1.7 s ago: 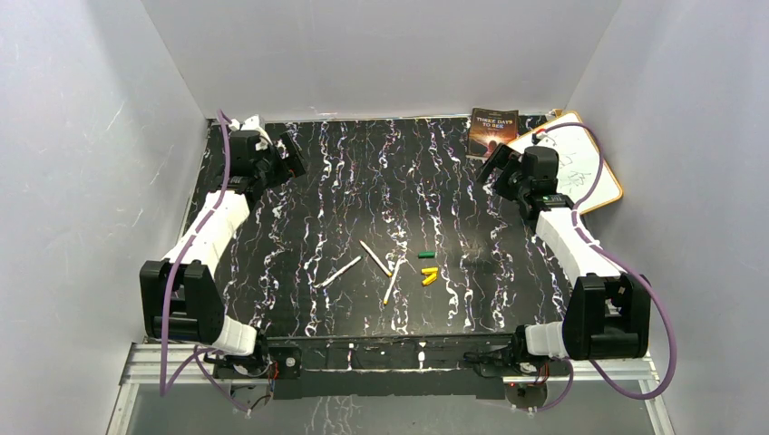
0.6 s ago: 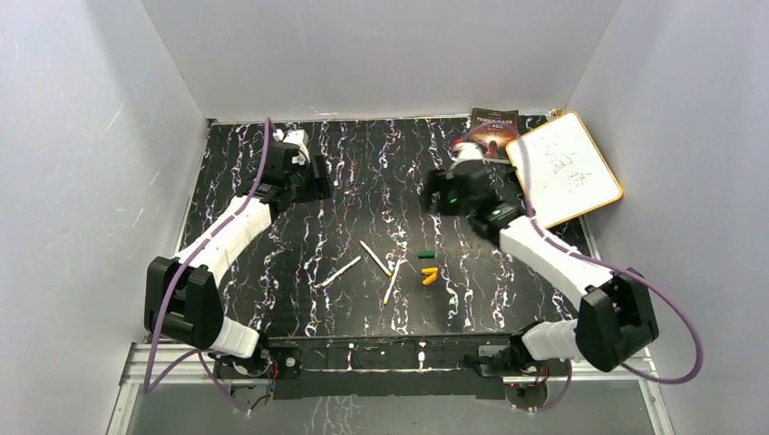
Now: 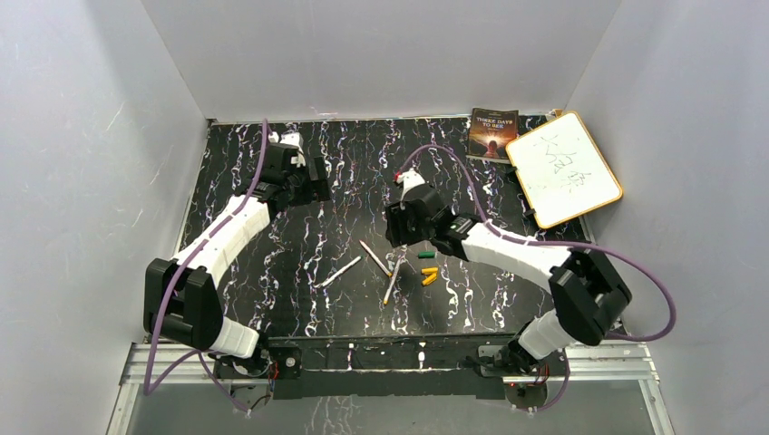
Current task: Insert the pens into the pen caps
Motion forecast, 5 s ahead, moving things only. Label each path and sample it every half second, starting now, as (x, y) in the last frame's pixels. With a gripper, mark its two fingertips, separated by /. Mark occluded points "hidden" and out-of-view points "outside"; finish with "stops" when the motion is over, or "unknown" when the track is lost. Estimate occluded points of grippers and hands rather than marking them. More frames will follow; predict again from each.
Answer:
white pen with yellow end: (375, 258) (375, 258) (375, 258) (375, 258) (375, 253) (378, 206) (371, 183) (367, 175) (365, 171) (365, 171) (367, 178)
robot's left gripper: (296, 197)/(329, 191) (292, 195)/(322, 186) (293, 195)/(322, 186) (293, 196)/(322, 188) (296, 196)/(325, 187) (340, 188)/(352, 179) (361, 180)/(364, 180) (366, 184)/(368, 186) (372, 184)/(373, 185) (373, 185)/(373, 186) (374, 191)/(374, 191)
robot's right gripper: (387, 234)/(402, 229) (372, 247)/(387, 239) (370, 257)/(384, 248) (375, 256)/(378, 254) (373, 245)/(375, 244) (380, 194)/(382, 194) (371, 178)/(371, 178) (367, 169)/(367, 169) stops

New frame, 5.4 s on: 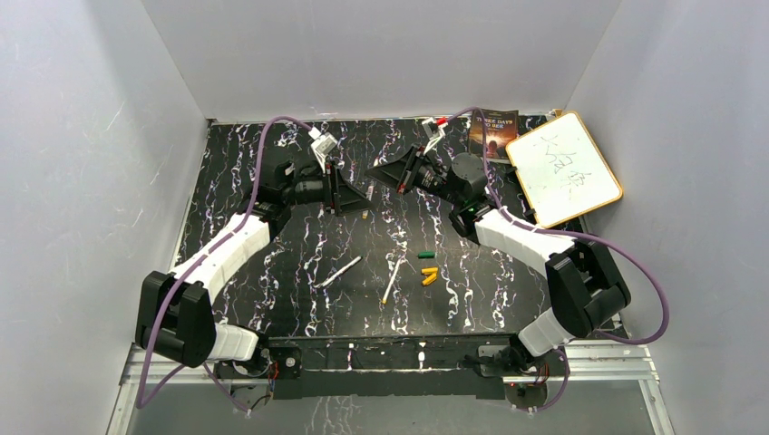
white pen with yellow end: (370, 189) (370, 191) (370, 191) (370, 191) (371, 192) (370, 190) (365, 183) (359, 182) stops
robot's left gripper: (370, 200)/(374, 204) (372, 192)/(375, 195) (373, 189)/(376, 192) (375, 192)/(375, 193) (375, 194)/(376, 194) (372, 186)/(372, 186) (367, 185)/(368, 185) (359, 184)/(360, 184) stops
robot's right gripper: (366, 170)/(367, 170) (367, 173)/(368, 173) (367, 171)/(368, 170) (367, 172)/(368, 172) (367, 174)/(369, 173) (422, 171)/(439, 176) (439, 235)/(461, 248) (434, 269)/(452, 279) (429, 275)/(442, 281) (426, 276)/(439, 281) (426, 274)/(434, 278)

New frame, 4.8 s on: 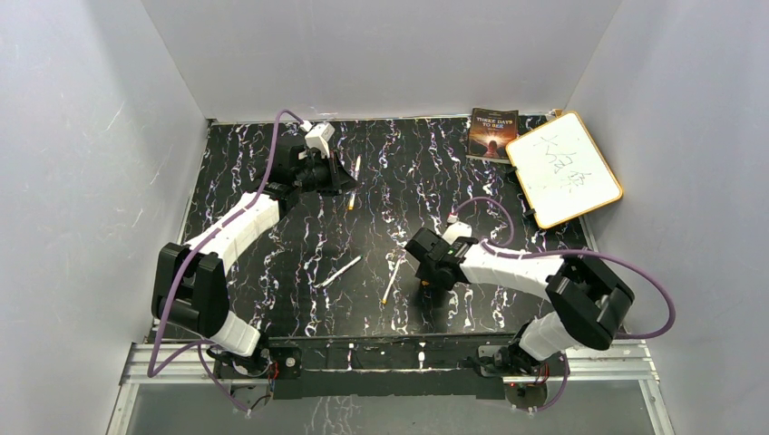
white pen with yellow end: (354, 183) (354, 183) (355, 183) (356, 182) (356, 181) (356, 181) (356, 181) (364, 187) (376, 196) (381, 198) (383, 198)
yellow pen cap: (429, 280) (428, 280) (427, 280) (425, 278) (425, 277) (424, 278) (424, 274) (423, 238) (412, 181) (400, 157) (394, 153)
robot's left gripper: (358, 184)/(359, 184) (358, 184)/(359, 184) (358, 184)/(360, 184) (359, 183)/(360, 183) (359, 183)/(360, 183) (359, 183)/(360, 183) (359, 183)/(360, 183) (369, 187)/(370, 187) (383, 200)/(384, 201) stops
robot's right gripper: (425, 275)/(438, 281) (426, 275)/(434, 278) (427, 275)/(429, 275) (423, 270)/(426, 271) (423, 272)/(427, 273) (421, 271)/(430, 273) (425, 270)/(429, 270) (424, 211)/(428, 212) (408, 154)/(411, 154) (397, 144)/(399, 144) (397, 142)/(399, 142)

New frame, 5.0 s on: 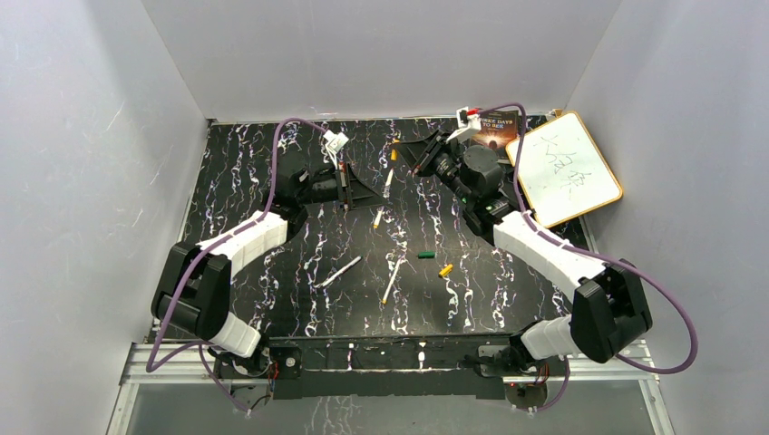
yellow pen cap: (394, 153) (394, 155) (394, 157) (394, 158) (393, 160) (392, 160) (391, 161) (391, 162) (392, 167) stops
robot's left gripper: (388, 201)/(389, 201) (388, 201)/(389, 201) (389, 197)/(389, 197) (389, 196)/(389, 197) (389, 195)/(389, 195) (390, 187)/(390, 188) stops
robot's right gripper: (396, 143)/(398, 143) (396, 142)/(399, 143) (397, 146)/(399, 146) (396, 148)/(398, 148) (394, 150)/(396, 150) (393, 153)/(395, 154) (394, 151)/(396, 151) (389, 152)/(395, 153) (380, 141)/(394, 140) stops

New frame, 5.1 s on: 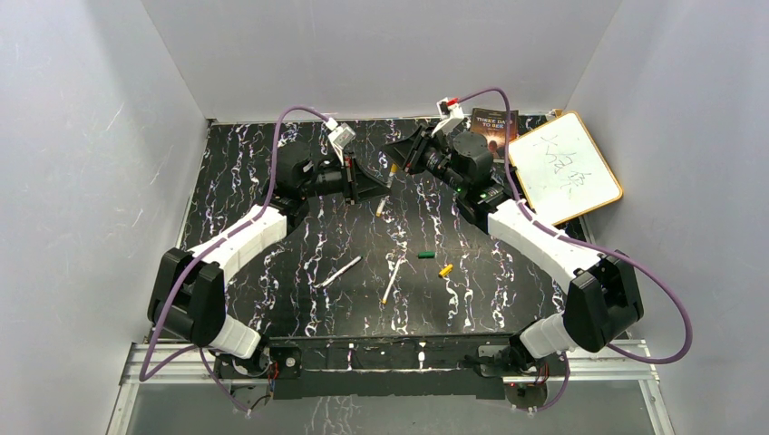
white pen with yellow end: (386, 191) (390, 185) (393, 182) (393, 185) (389, 186) (388, 185) (381, 177) (371, 162) (358, 173) (352, 202) (355, 205)
yellow pen cap: (394, 168) (398, 162) (401, 160) (399, 163) (395, 165) (394, 165) (385, 155) (375, 137) (363, 150) (359, 180) (361, 184)
robot's left gripper: (391, 189)/(392, 190) (394, 179)/(395, 179) (399, 178)/(399, 178) (397, 181)/(398, 181) (393, 179)/(393, 180) (393, 177)/(394, 177) (394, 177)/(395, 177) (385, 163)/(386, 163) (370, 149)/(370, 149) (353, 174)/(354, 174) (360, 187)/(361, 188)
robot's right gripper: (382, 146)/(385, 146) (386, 139)/(388, 138) (388, 139)/(391, 139) (385, 145)/(388, 145) (380, 145)/(383, 145) (381, 149)/(385, 149) (374, 158)/(377, 157) (369, 152)/(378, 150) (356, 206)/(373, 202) (397, 189)/(416, 188) (398, 184)/(412, 181)

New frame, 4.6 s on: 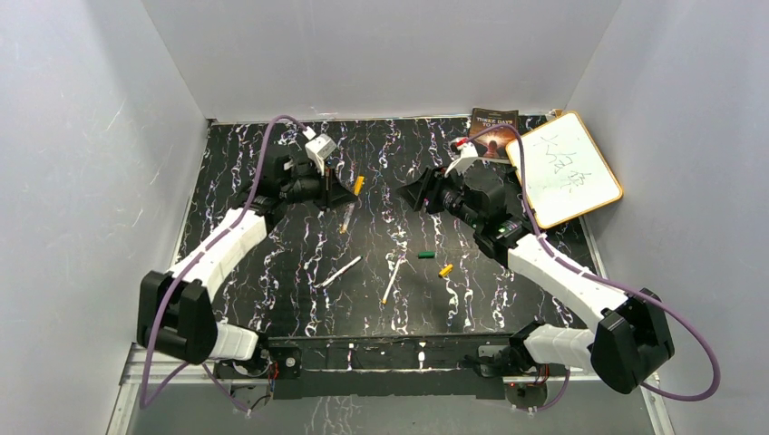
white pen with yellow end: (351, 207) (356, 204) (361, 202) (364, 200) (355, 198) (329, 201) (297, 213) (287, 218) stops
yellow pen cap: (358, 185) (362, 184) (366, 183) (369, 182) (361, 178) (348, 174) hidden (288, 202) stops
robot's left gripper: (356, 195)/(357, 196) (365, 191)/(365, 193) (367, 191)/(367, 193) (369, 191)/(369, 192) (367, 175)/(367, 175) (315, 210)/(317, 210) (288, 210)/(291, 210) (276, 203)/(294, 204) (337, 180)/(354, 182) (321, 188)/(349, 186) (320, 188)/(347, 187)
robot's right gripper: (398, 188)/(413, 186) (398, 181)/(412, 178) (399, 181)/(413, 179) (400, 172)/(402, 172) (389, 161)/(402, 157) (389, 169)/(403, 165) (388, 173)/(402, 169) (394, 183)/(408, 181) (395, 220)/(413, 217) (386, 271)/(404, 267) (388, 280)/(404, 276)

